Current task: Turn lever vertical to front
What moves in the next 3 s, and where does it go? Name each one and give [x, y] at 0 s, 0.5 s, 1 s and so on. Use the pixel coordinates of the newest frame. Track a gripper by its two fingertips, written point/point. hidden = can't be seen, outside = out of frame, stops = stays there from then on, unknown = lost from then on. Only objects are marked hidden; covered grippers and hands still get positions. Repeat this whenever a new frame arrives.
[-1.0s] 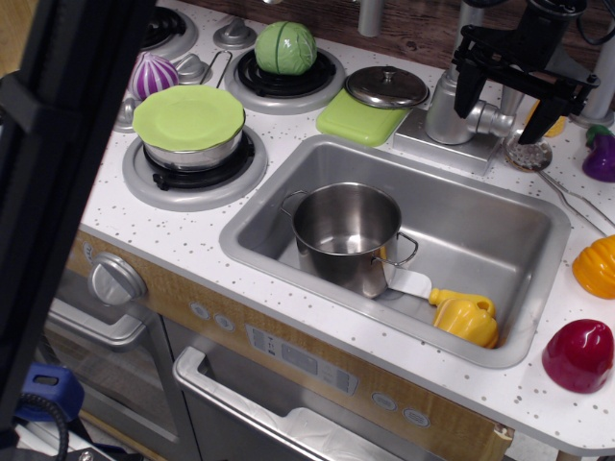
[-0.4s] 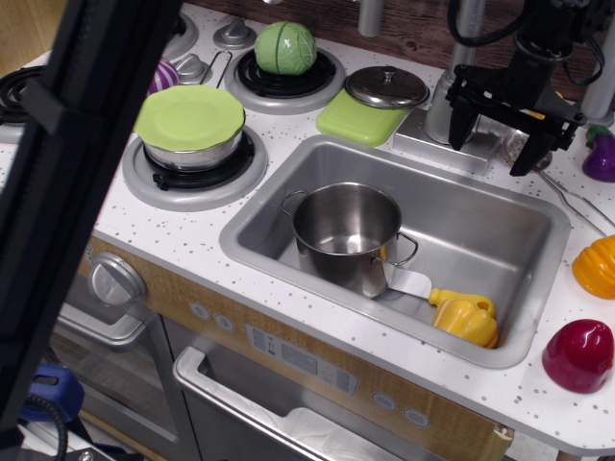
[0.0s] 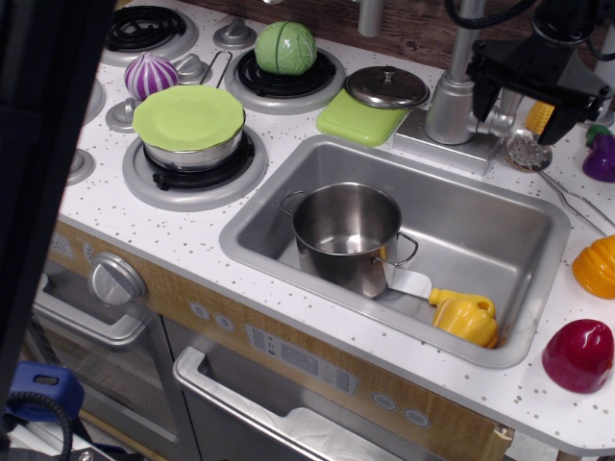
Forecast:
gray faucet lever: [510, 97] [510, 97] [510, 97] [510, 98] [507, 103] [503, 112] [501, 119]
black gripper: [480, 120]/[544, 145] [498, 88]/[562, 112] [496, 71]/[556, 95] [501, 78]/[539, 95] [493, 91]/[528, 106] [487, 109]/[522, 120] [482, 123]/[518, 132]

